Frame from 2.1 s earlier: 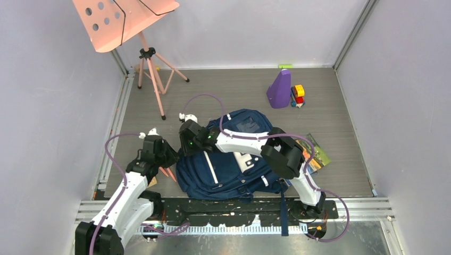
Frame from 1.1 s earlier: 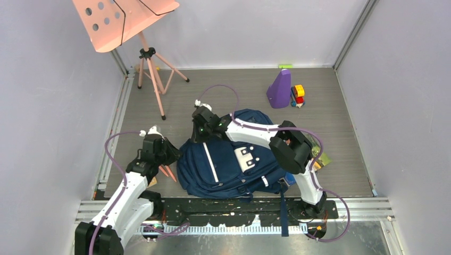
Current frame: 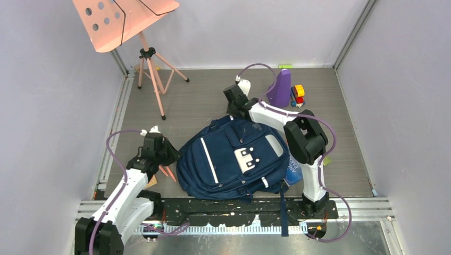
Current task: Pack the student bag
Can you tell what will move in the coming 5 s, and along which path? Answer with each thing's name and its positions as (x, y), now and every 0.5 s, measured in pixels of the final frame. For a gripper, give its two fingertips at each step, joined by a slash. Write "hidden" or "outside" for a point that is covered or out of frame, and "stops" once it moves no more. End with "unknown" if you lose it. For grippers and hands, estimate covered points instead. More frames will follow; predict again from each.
navy blue backpack: (232, 156) (229, 154) (229, 152) (228, 151) (228, 151) (230, 151) (234, 149) stops
robot's left gripper: (179, 155)/(180, 155) (172, 139)/(182, 134) (151, 130)/(171, 124) (141, 133)/(163, 127) (141, 134)/(163, 127) (146, 135)/(166, 128) (155, 144)/(173, 138) (164, 149)/(180, 141) (165, 150)/(180, 143) (165, 151)/(180, 143) (169, 149)/(182, 142)
robot's right gripper: (231, 111)/(231, 111) (223, 113)/(233, 112) (192, 150)/(205, 142) (186, 167)/(196, 160) (181, 169)/(188, 163) (186, 163)/(186, 163) (195, 144)/(196, 144) (197, 147)/(201, 145) (190, 157)/(197, 154) (192, 155)/(195, 154) (197, 147)/(197, 147)

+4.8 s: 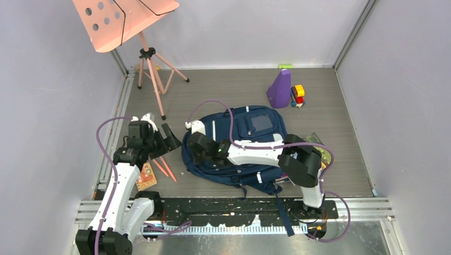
navy blue backpack: (236, 148) (236, 147) (237, 146) (232, 138) (214, 129) (212, 132) (217, 130) (219, 129) (220, 128) stops
robot's left gripper: (166, 150)/(180, 143) (173, 148)/(186, 141) (181, 148)/(196, 142) (181, 133)/(182, 132) (159, 124)/(160, 124) (166, 146)/(167, 145) (186, 156)/(188, 155) (205, 163)/(207, 163) (197, 150)/(217, 152) (183, 136)/(203, 139) (179, 129)/(200, 134)
robot's right gripper: (194, 154)/(194, 154) (202, 134)/(202, 134) (216, 127)/(216, 127) (242, 106)/(242, 106) (251, 96)/(251, 96) (234, 102)/(234, 102) (219, 90)/(219, 90) (211, 90)/(211, 90) (209, 100)/(221, 96) (256, 111)/(277, 111) (331, 141)/(348, 157)

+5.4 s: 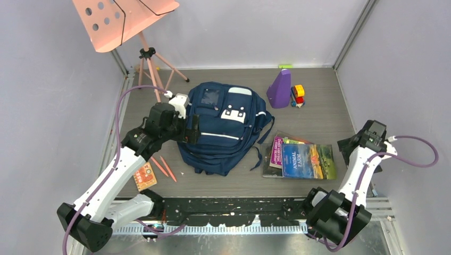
blue Animal Farm book: (309, 161) (312, 161) (298, 157) (297, 157) (297, 157) (302, 156) (302, 154) (302, 152) (286, 142) (252, 134) (237, 136)
purple Treehouse book: (295, 156) (295, 156) (285, 154) stops
robot's left gripper: (180, 128)/(200, 133) (181, 129)/(201, 134) (181, 129)/(201, 134) (199, 133)/(217, 142) (249, 146)/(260, 165) (275, 163)/(279, 185) (281, 159)/(286, 180) (287, 165)/(287, 167) (273, 156)/(274, 157) (231, 135)/(232, 136) (216, 140)/(217, 140)
robot's right gripper: (341, 152)/(349, 173) (322, 155)/(327, 174) (300, 137)/(309, 152) (320, 141)/(333, 159) (319, 145)/(331, 165) (316, 139)/(327, 158) (311, 133)/(322, 153) (310, 132)/(321, 152) (308, 121)/(321, 138) (281, 101)/(295, 108) (257, 117)/(267, 110)

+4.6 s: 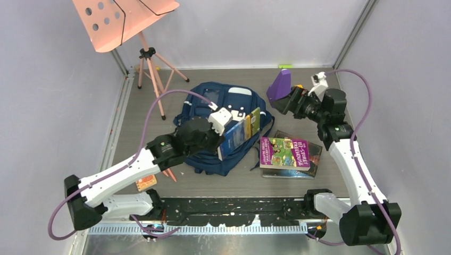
blue Animal Farm book: (240, 133) (236, 137) (238, 140) (242, 134) (261, 130) (284, 127) (285, 127) (285, 127) (286, 128) (288, 137) (289, 144)
purple Treehouse book: (285, 154) (285, 154) (285, 154) (285, 154) (285, 154) (285, 154) (285, 154) (285, 154) (285, 155) (286, 167) (287, 179)
robot's left gripper: (224, 137)/(225, 138) (216, 141)/(217, 142) (217, 144)/(217, 145) (204, 128)/(218, 141) (202, 127)/(219, 143) (211, 142)/(220, 155) (212, 150)/(221, 163) (212, 154)/(217, 159) (216, 148)/(217, 148) (223, 149)/(224, 150) (225, 155)/(228, 158)
robot's right gripper: (271, 103)/(284, 106) (255, 120)/(263, 111) (250, 131)/(252, 121) (255, 124)/(255, 124) (282, 113)/(284, 113) (296, 118)/(298, 118) (296, 118)/(297, 118) (295, 117)/(297, 118) (298, 119)/(300, 119) (299, 127)/(300, 127) (301, 134)/(303, 134)

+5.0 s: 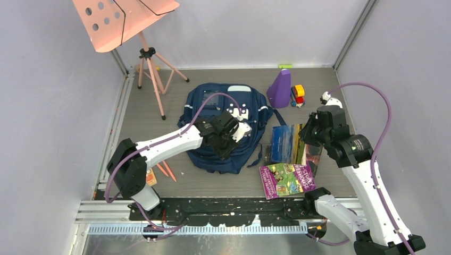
blue Animal Farm book: (290, 144) (290, 144) (290, 144) (268, 144) (251, 141) (243, 128) (238, 118) (235, 116) (232, 114) stops
robot's left gripper: (225, 155)/(228, 158) (224, 152)/(226, 155) (224, 147)/(224, 148) (222, 122)/(223, 122) (226, 118)/(226, 119) (230, 118)/(230, 118) (232, 119)/(232, 119) (233, 118)/(234, 118) (233, 115)/(233, 115) (232, 115)/(233, 115) (228, 111)/(229, 112)
robot's right gripper: (301, 134)/(303, 134) (301, 134)/(303, 134) (302, 133)/(304, 134) (285, 132)/(286, 132) (269, 133)/(270, 134) (261, 124)/(262, 125) (256, 113)/(256, 114) (249, 109)/(250, 110) (257, 113)/(257, 114) (244, 105)/(245, 108) (250, 106)/(258, 117)

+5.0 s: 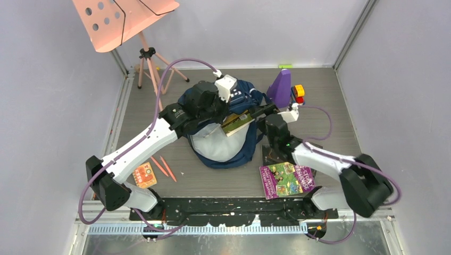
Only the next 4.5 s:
purple Treehouse book: (288, 179) (288, 179) (288, 179) (288, 179) (288, 179) (289, 180) (276, 175) (252, 157) (237, 158) (237, 157)
robot's left gripper: (228, 111)/(229, 112) (226, 113)/(233, 117) (240, 158)/(253, 165) (253, 170)/(265, 173) (259, 172)/(270, 173) (268, 173)/(269, 173) (257, 166)/(260, 168) (232, 142)/(234, 145) (222, 144)/(224, 147) (222, 139)/(224, 142)
robot's right gripper: (252, 108)/(260, 118) (292, 117)/(307, 131) (296, 133)/(311, 149) (297, 129)/(310, 145) (298, 124)/(311, 139) (297, 124)/(310, 139) (284, 119)/(298, 130) (255, 128)/(263, 126) (243, 148)/(249, 140) (239, 155)/(243, 148)

